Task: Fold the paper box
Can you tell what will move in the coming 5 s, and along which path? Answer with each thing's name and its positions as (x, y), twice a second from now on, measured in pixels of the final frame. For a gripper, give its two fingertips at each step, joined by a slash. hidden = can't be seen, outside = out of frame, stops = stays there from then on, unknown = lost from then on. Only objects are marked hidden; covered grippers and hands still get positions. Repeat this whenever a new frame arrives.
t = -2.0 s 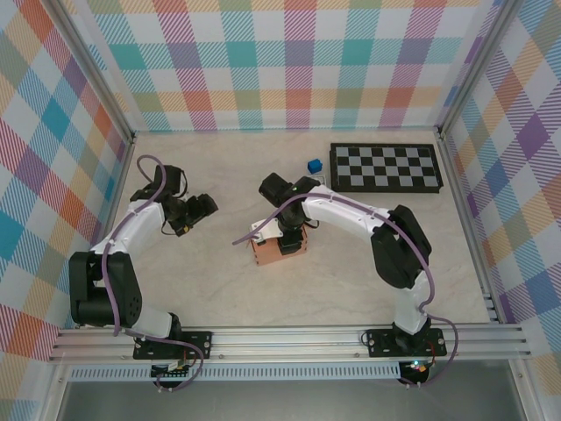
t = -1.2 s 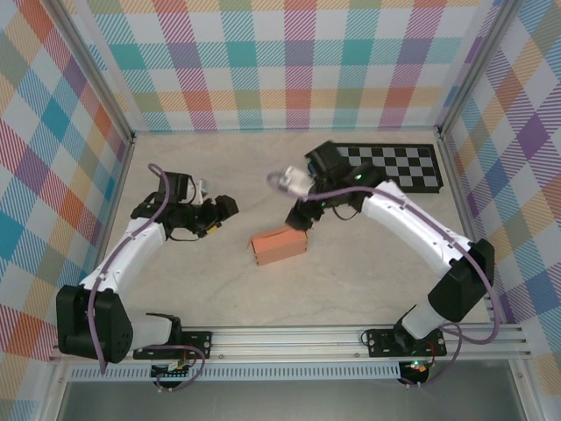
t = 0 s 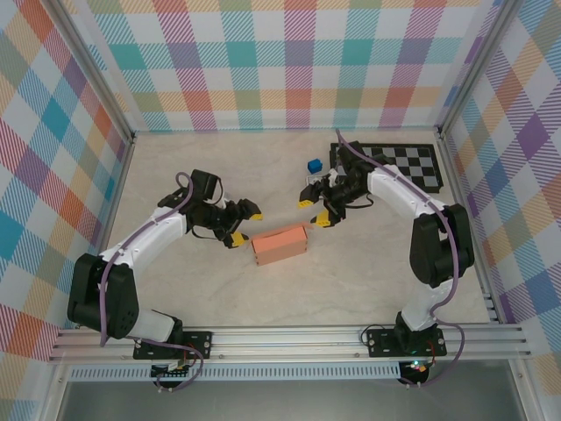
robot's left gripper: (249, 238)/(262, 219) (250, 239)/(263, 219) (256, 236)/(269, 217) (243, 219)/(257, 200) (236, 252)/(252, 233) (241, 244)/(256, 227) (248, 243)/(262, 227) stops
robot's right gripper: (299, 207)/(312, 221) (295, 211)/(308, 225) (291, 219)/(304, 233) (294, 213)/(309, 228) (298, 220)/(315, 235) (295, 224)/(309, 235) (292, 227)/(304, 237) stops

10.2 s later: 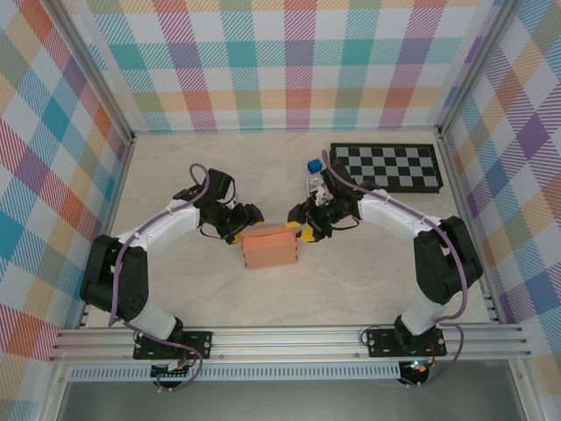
robot's left gripper: (247, 236)/(262, 224) (248, 236)/(263, 224) (247, 235)/(261, 223) (247, 232)/(260, 220) (252, 223)/(265, 211) (255, 213)/(267, 202) (259, 209)/(270, 198) (259, 211)/(271, 201) (225, 210)/(240, 198) (216, 233)/(231, 221) (222, 236)/(236, 221)
robot's right gripper: (286, 227)/(296, 237) (286, 230)/(297, 240) (283, 229)/(293, 238) (284, 229)/(294, 238) (289, 227)/(297, 233) (291, 231)/(299, 236) (294, 219)/(310, 221) (297, 218)/(315, 209) (278, 254)/(289, 224) (269, 258)/(277, 227) (272, 257)/(278, 233)

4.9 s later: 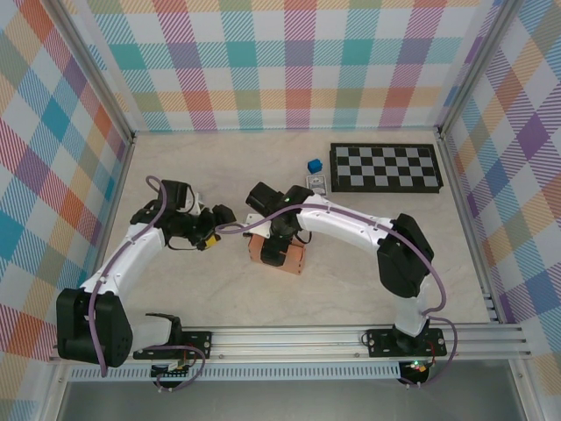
robot's left gripper: (220, 237)/(235, 222) (231, 234)/(243, 218) (221, 230)/(231, 213) (234, 228)/(241, 210) (246, 231)/(254, 213) (244, 226)/(254, 209) (244, 235)/(254, 218) (250, 240)/(261, 224) (251, 240)/(262, 225) (256, 242)/(267, 227) (255, 243)/(267, 228)
robot's right gripper: (271, 258)/(278, 233) (274, 257)/(279, 235) (276, 257)/(279, 236) (279, 259)/(281, 241) (276, 261)/(280, 238) (273, 248)/(282, 222) (316, 218)/(337, 223) (301, 230)/(318, 245) (298, 231)/(312, 244) stops

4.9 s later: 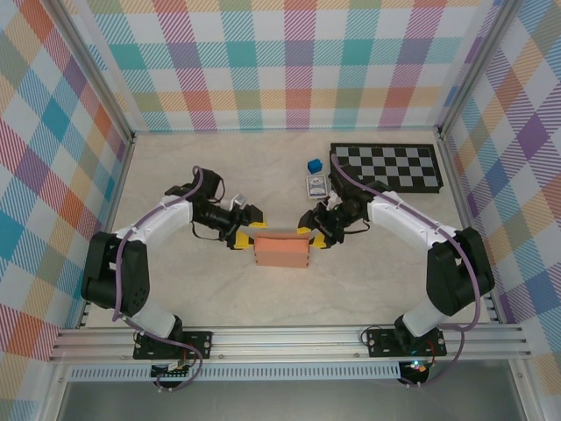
salmon-pink paper box: (282, 250) (282, 250) (282, 251) (283, 250) (283, 248) (284, 248) (284, 248) (283, 247) (282, 244) (284, 242) (285, 238)
robot's left gripper: (255, 243)/(267, 228) (255, 243)/(266, 230) (255, 244)/(266, 232) (255, 243)/(265, 232) (254, 247)/(263, 239) (255, 248)/(264, 241) (255, 248)/(264, 242) (250, 243)/(262, 237) (248, 247)/(259, 241) (251, 244)/(261, 238) (251, 241)/(262, 235)
robot's right gripper: (298, 233)/(309, 243) (299, 234)/(308, 242) (299, 236)/(309, 242) (299, 238)/(309, 243) (301, 236)/(311, 239) (310, 235)/(324, 239) (308, 238)/(319, 242) (306, 238)/(314, 241) (304, 237)/(312, 240) (303, 232)/(320, 225) (287, 241)/(288, 218)

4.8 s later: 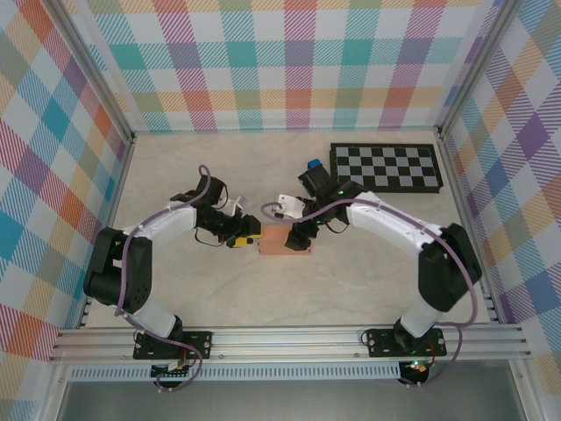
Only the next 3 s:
salmon-pink paper box: (285, 239) (282, 239) (273, 243) (273, 248) stops
robot's left gripper: (251, 241)/(262, 235) (251, 241)/(262, 234) (208, 217)/(229, 202) (156, 210)/(187, 197) (179, 211)/(208, 209) stops
robot's right gripper: (287, 241)/(292, 217) (287, 247)/(285, 231) (274, 247)/(271, 231) (285, 250)/(291, 214) (367, 202)/(399, 197) (369, 210)/(398, 209) (370, 200)/(399, 200)

